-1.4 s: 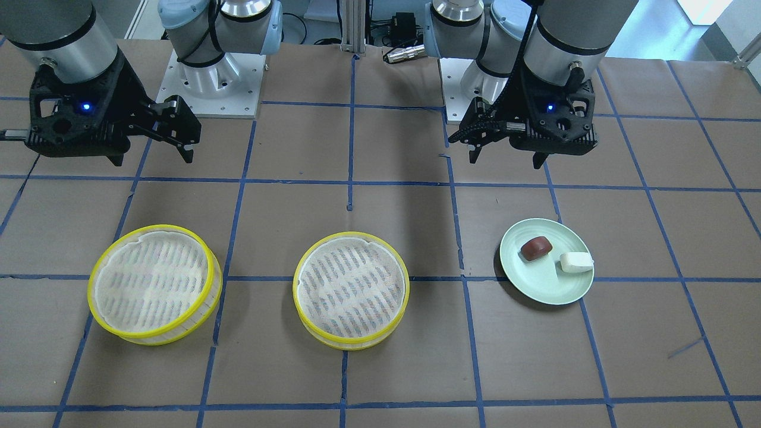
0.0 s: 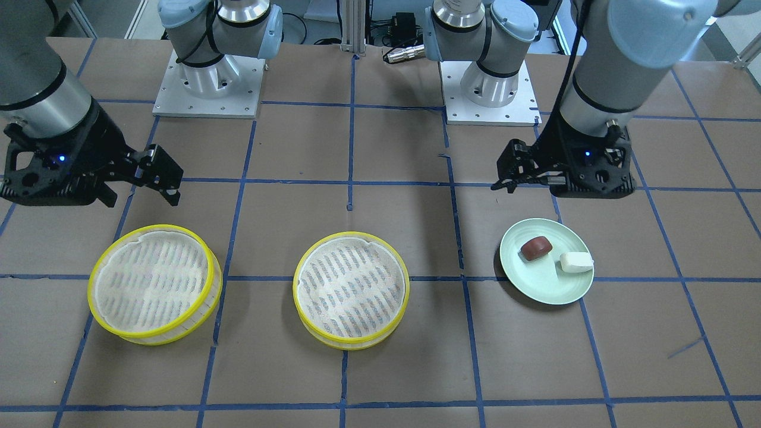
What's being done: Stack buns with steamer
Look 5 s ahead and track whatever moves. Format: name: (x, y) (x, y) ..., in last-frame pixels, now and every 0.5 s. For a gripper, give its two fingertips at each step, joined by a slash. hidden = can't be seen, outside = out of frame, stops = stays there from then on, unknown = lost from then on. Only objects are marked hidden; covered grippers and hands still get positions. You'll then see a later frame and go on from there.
yellow-rimmed steamer tray: (155, 284) (155, 284) (155, 284) (155, 284) (154, 284) (152, 283) (142, 286) (129, 291) (165, 300) (230, 307) (283, 299)
white bun: (577, 262) (577, 262) (577, 262) (577, 262) (577, 262) hidden hidden (359, 315) (359, 313) (359, 311) hidden
robot's left gripper: (563, 188)/(507, 186) (603, 228)/(553, 224) (599, 268)/(558, 260) (585, 268)/(558, 262) (577, 263)/(573, 262) (542, 275)/(538, 275) (414, 265)/(410, 265) (381, 261)/(357, 265) (462, 274)/(416, 274) (551, 273)/(506, 265) (550, 258)/(511, 248)
robot's right gripper: (175, 200)/(117, 201) (119, 253)/(65, 247) (88, 278)/(39, 273) (105, 278)/(63, 274) (116, 279)/(83, 279) (106, 280)/(96, 280) (99, 282)/(93, 282) (73, 290)/(67, 290) (94, 292)/(88, 292) (188, 289)/(183, 287) (276, 264)/(271, 262)

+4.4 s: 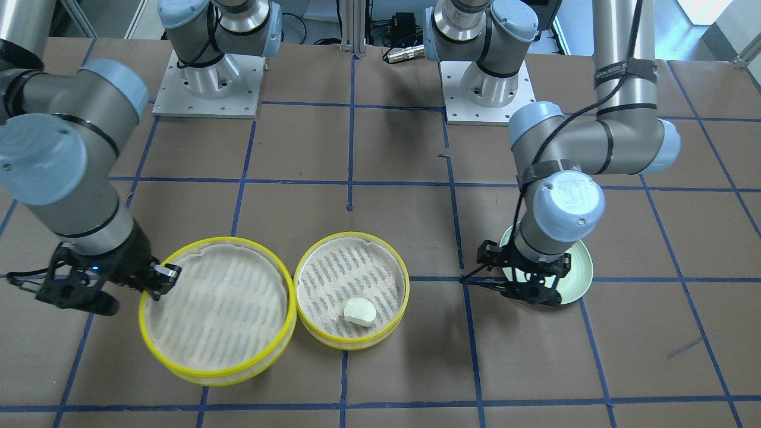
yellow-rimmed steamer tray: (218, 309) (271, 301) (324, 293) (348, 286) (346, 281) stops
brown bun: hidden hidden (536, 258) (527, 269) (511, 288) (439, 285) (385, 280) (380, 285) (375, 290) stops
robot's left gripper: (532, 275)/(486, 268) (557, 261)/(517, 251) (539, 258)/(511, 250) (545, 273)/(539, 272) (522, 296)/(517, 295) (416, 285)/(411, 286) (388, 275)/(369, 277) (418, 239)/(368, 243) (470, 171)/(414, 172) (512, 168)/(455, 164) (521, 161)/(464, 158)
robot's right gripper: (159, 294)/(154, 292) (264, 268)/(259, 266) (293, 267)/(288, 266) (295, 269)/(290, 268) (294, 262)/(289, 260) (295, 259)/(289, 257) (301, 263)/(282, 256) (291, 263)/(256, 252) (214, 223)/(170, 214) (184, 149)/(131, 144) (189, 143)/(126, 141)

